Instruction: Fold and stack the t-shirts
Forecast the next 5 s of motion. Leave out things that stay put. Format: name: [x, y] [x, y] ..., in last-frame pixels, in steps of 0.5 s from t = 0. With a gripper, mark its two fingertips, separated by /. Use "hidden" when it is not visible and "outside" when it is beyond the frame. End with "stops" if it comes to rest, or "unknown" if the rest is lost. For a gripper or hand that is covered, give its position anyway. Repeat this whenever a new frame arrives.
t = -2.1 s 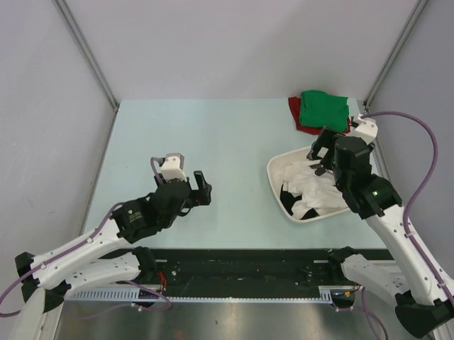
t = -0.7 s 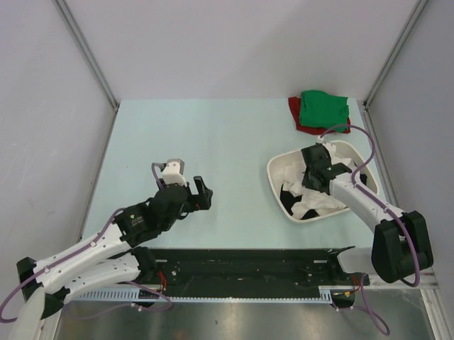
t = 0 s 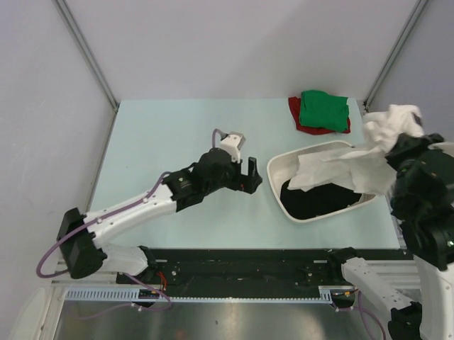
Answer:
white printed t-shirt: [360, 157] [430, 193] [410, 194] [402, 190] [402, 194] [376, 186] [344, 184] [333, 185] [328, 188] [326, 188] [293, 188]
white plastic basket: [322, 181] [322, 181] [322, 181] [320, 178] [317, 172] [241, 148] [169, 133] [150, 126] [131, 125] [127, 123] [126, 123]
black t-shirt: [324, 188] [324, 188] [324, 188] [323, 185] [321, 179] [247, 151] [176, 135] [158, 127] [138, 125] [134, 125] [133, 125]
robot's left gripper: [238, 172]/[261, 179] [297, 184]/[311, 205] [309, 206]/[315, 229] [309, 212]/[315, 232] [306, 213]/[307, 214] [248, 174]/[250, 175] [195, 156]/[196, 156] [182, 147]/[183, 147] [163, 142]/[164, 142] [144, 146]/[164, 143] [158, 126]/[182, 125]
robot's right gripper: [406, 135]/[406, 136] outside outside outside [448, 150]/[448, 150] [397, 142]/[397, 143] [351, 140]/[352, 140] [334, 144]/[334, 144] [321, 148]/[321, 148] [316, 149]/[317, 149] [260, 139]/[260, 139]

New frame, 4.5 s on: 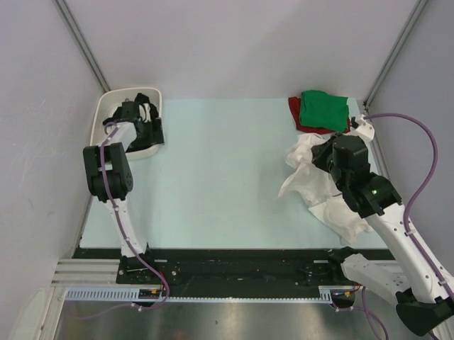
white printed t-shirt: [326, 188] [291, 188] [256, 189] [237, 189] [237, 189] [237, 189] [237, 189] [237, 189] [235, 189] [232, 189] [231, 185]
robot's left gripper: [144, 146]/[164, 143] [159, 125]/[183, 124] [163, 162]/[187, 159] [182, 173]/[204, 173] [182, 202]/[204, 196] [177, 207]/[199, 199] [187, 197]/[190, 195] [189, 197]/[189, 197] [188, 198]/[188, 198] [185, 201]/[185, 201] [183, 200]/[183, 200]
robot's right gripper: [316, 148]/[316, 149] [256, 137]/[256, 137] [248, 151]/[249, 151] [282, 161]/[309, 165] [255, 181]/[280, 179] [260, 187]/[286, 185] [263, 193]/[288, 190] [249, 224]/[272, 218] [240, 232]/[262, 226] [247, 222]/[249, 221] [259, 219]/[259, 219]

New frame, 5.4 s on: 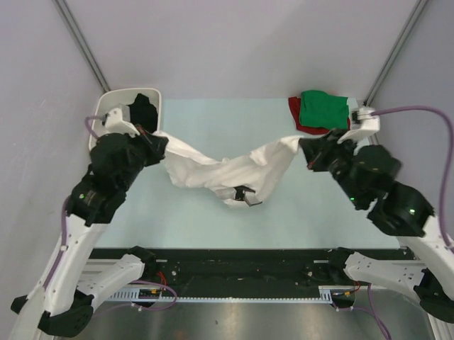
white printed t-shirt: [231, 172] [238, 172] [262, 169] [268, 175] [275, 208] [261, 209] stops
robot's left gripper: [165, 138]/[165, 138] [135, 109]/[135, 109] [158, 114]/[158, 114] [141, 146]/[141, 146] [185, 175]/[185, 175] [174, 180]/[187, 169] [192, 197]/[214, 199] [216, 220]/[234, 242] [229, 238]/[238, 264] [235, 251]/[243, 278] [232, 251]/[240, 277]
robot's right gripper: [301, 139]/[301, 139] [351, 112]/[351, 112] [348, 118]/[348, 118] [388, 114]/[388, 114] [332, 127]/[332, 127] [315, 135]/[315, 135] [310, 140]/[310, 140] [308, 148]/[308, 148] [307, 159]/[307, 159] stops

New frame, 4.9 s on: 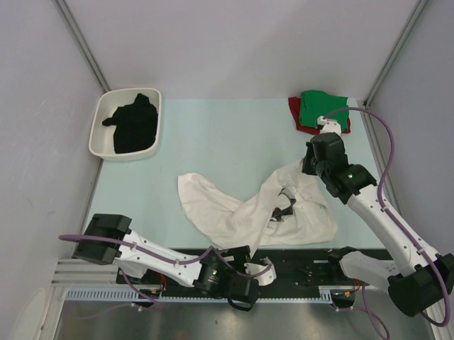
white printed t-shirt: [261, 212] [261, 211] [265, 204] [264, 177] [261, 199] [259, 221] [262, 224] [255, 213] [247, 177] [245, 164] [246, 176]
robot's left gripper: [234, 252]/[241, 279] [236, 255]/[239, 262] [235, 205]/[235, 205] [156, 143]/[156, 143] [62, 132]/[62, 132] [160, 153]/[160, 153] [213, 175]/[213, 175] [189, 146]/[189, 146] [161, 95]/[161, 95] [115, 82]/[115, 82] [86, 85]/[86, 85]
robot's right gripper: [306, 161]/[306, 161] [307, 163]/[307, 163] [317, 144]/[317, 144] [384, 102]/[384, 102] outside [343, 100]/[343, 100] [316, 122]/[316, 122] [322, 125]/[322, 125] [330, 103]/[330, 103] [390, 76]/[390, 76] [430, 73]/[430, 73]

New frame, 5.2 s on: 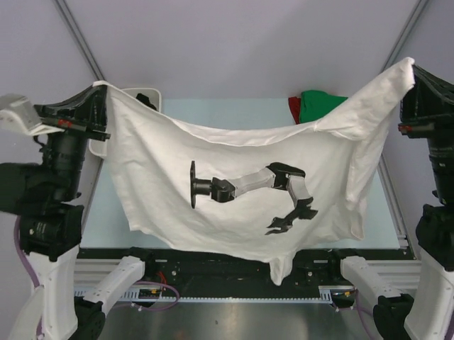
robot's left gripper: [105, 79]/[105, 79] [170, 118]/[170, 118] [170, 122]/[170, 122] [162, 108]/[164, 107] [138, 117]/[158, 105] [158, 141]/[179, 130] [157, 148]/[177, 137] [159, 149]/[178, 138] stops
robot's right gripper: [405, 58]/[405, 58] [323, 96]/[323, 96] [310, 98]/[310, 98] [289, 83]/[295, 84] [281, 93]/[302, 99] [266, 95]/[286, 100] [267, 114]/[285, 122] [264, 115]/[280, 124] [245, 83]/[254, 93] [271, 82]/[284, 92] [264, 104]/[278, 115]

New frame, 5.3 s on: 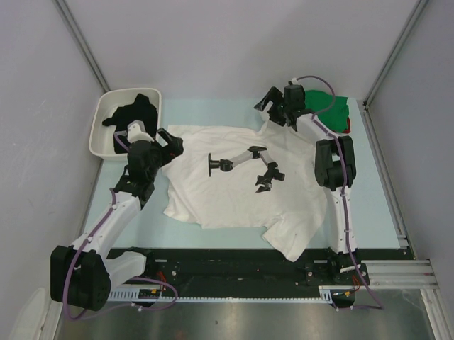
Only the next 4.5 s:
robot's left gripper: [161, 150]/[180, 139] [162, 151]/[180, 140] [161, 152]/[180, 141] [162, 155]/[181, 144] [162, 156]/[181, 145] [163, 158]/[182, 147] [165, 161]/[184, 150] [164, 165]/[183, 154] [159, 183]/[180, 172] [163, 217]/[179, 204]
robot's right gripper: [256, 108]/[270, 118] [241, 110]/[254, 120] [241, 103]/[253, 113] [252, 90]/[269, 98] [254, 117]/[271, 123] [255, 113]/[272, 120] [264, 105]/[278, 116] [275, 97]/[287, 111] [283, 65]/[301, 80] [254, 143]/[278, 146]

